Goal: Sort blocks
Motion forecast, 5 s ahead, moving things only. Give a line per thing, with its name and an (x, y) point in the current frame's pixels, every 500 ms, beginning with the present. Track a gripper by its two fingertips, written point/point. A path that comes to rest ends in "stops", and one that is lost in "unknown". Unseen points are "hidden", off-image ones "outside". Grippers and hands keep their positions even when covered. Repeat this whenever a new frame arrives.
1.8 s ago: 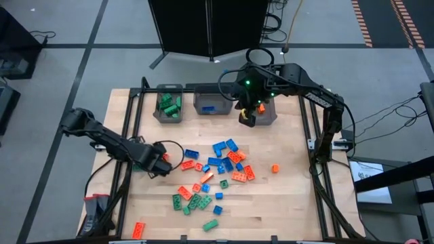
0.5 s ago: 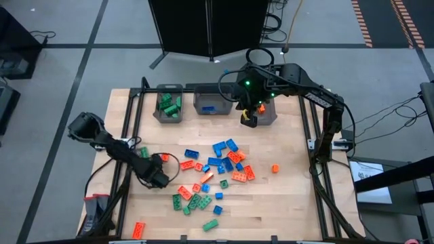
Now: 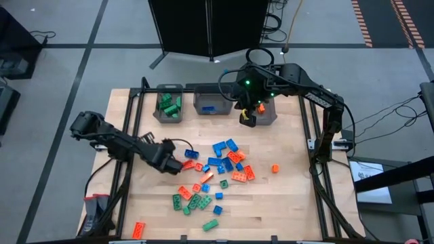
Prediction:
robot's left gripper: (157, 149)/(157, 149) (141, 154)/(141, 154) (157, 151)/(157, 151) (193, 146)/(193, 146) (162, 132)/(162, 132) (145, 124)/(145, 124) stops
robot's right gripper: (235, 108)/(235, 108) (235, 108)/(235, 108) (235, 108)/(235, 108) (232, 107)/(232, 107) (207, 120)/(207, 117) (181, 153)/(178, 141) (179, 155)/(175, 144) (183, 153)/(179, 143) (187, 147)/(184, 136) (185, 145)/(181, 135) (189, 147)/(186, 137)

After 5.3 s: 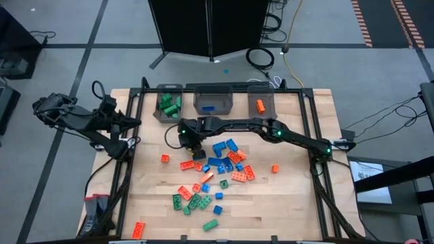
green eight-stud brick: hidden (170, 127) (163, 96) (167, 99) (173, 112) stops
small green brick: (224, 184) (224, 184) (224, 184) (224, 184) (224, 184) hidden hidden hidden hidden hidden (205, 92)
robot's right gripper: (192, 146)/(191, 142) (168, 131)/(169, 126) (161, 96)/(165, 93) (166, 99)/(169, 97) (157, 107)/(161, 100) (225, 172)/(223, 160) (223, 193)/(220, 181) (223, 190)/(222, 180) (222, 182)/(222, 178) (232, 124)/(233, 120) (203, 92)/(205, 90)

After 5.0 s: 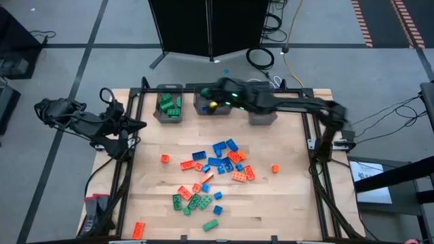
small green brick: (205, 92) (192, 93) (179, 94) (172, 100) (176, 113) stops
robot's left gripper: (147, 125)/(147, 125) (147, 125)/(147, 125) (147, 109)/(147, 109) (153, 118)/(153, 118) (153, 121)/(153, 121) (150, 122)/(150, 122) stops
robot's right gripper: (203, 92)/(205, 90) (165, 93)/(167, 92) (163, 100)/(171, 92) (166, 105)/(172, 98) (172, 122)/(174, 113) (207, 184)/(202, 171) (205, 204)/(199, 191) (205, 208)/(200, 195) (208, 208)/(204, 196) (206, 191)/(205, 190) (198, 191)/(197, 188)

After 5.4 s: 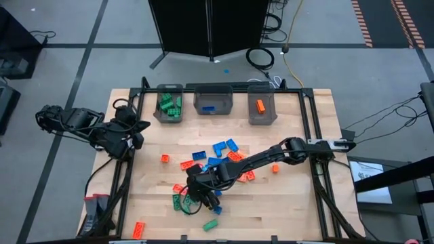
green eight-stud brick: hidden hidden hidden hidden hidden hidden hidden hidden hidden (172, 126) (168, 107)
robot's right gripper: (197, 198)/(192, 188) (202, 200)/(199, 192) (210, 206)/(207, 198) (205, 209)/(200, 202) (205, 206)/(199, 200) (202, 203)/(197, 196) (206, 202)/(197, 190) (206, 202)/(200, 193) (203, 189)/(201, 184) (171, 130)/(173, 125) (167, 107)/(170, 104)

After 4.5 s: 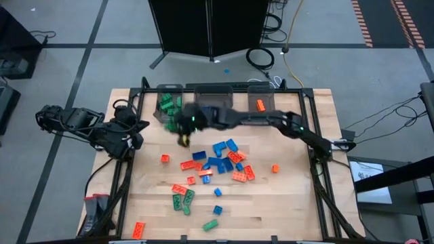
green eight-stud brick: (172, 126) (168, 107) (167, 102) (170, 109) (172, 113) stops
robot's right gripper: (171, 130)/(173, 125) (167, 107)/(170, 104) (169, 108)/(174, 104) (164, 122)/(167, 113) (202, 200)/(198, 190) (206, 222)/(202, 212) (205, 231)/(201, 221) (207, 234)/(203, 224) (207, 228)/(205, 223) (208, 221)/(208, 217) (207, 203)/(206, 199)

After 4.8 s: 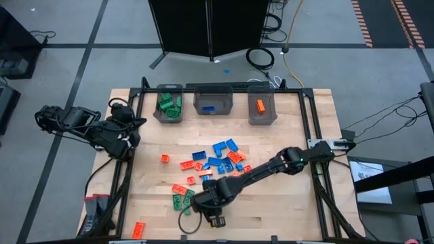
long green brick: hidden hidden hidden (178, 119) (168, 90) (166, 88) (166, 91) (167, 95) (168, 99) (172, 101) (176, 103)
robot's right gripper: (209, 211)/(209, 207) (203, 186)/(203, 183) (193, 156)/(192, 153) (174, 119)/(175, 116) (163, 86)/(165, 83) (164, 87)/(166, 84) (167, 95)/(169, 94) (168, 96)/(171, 94) (164, 99)/(166, 96) (173, 163)/(173, 158) (194, 199)/(189, 193)

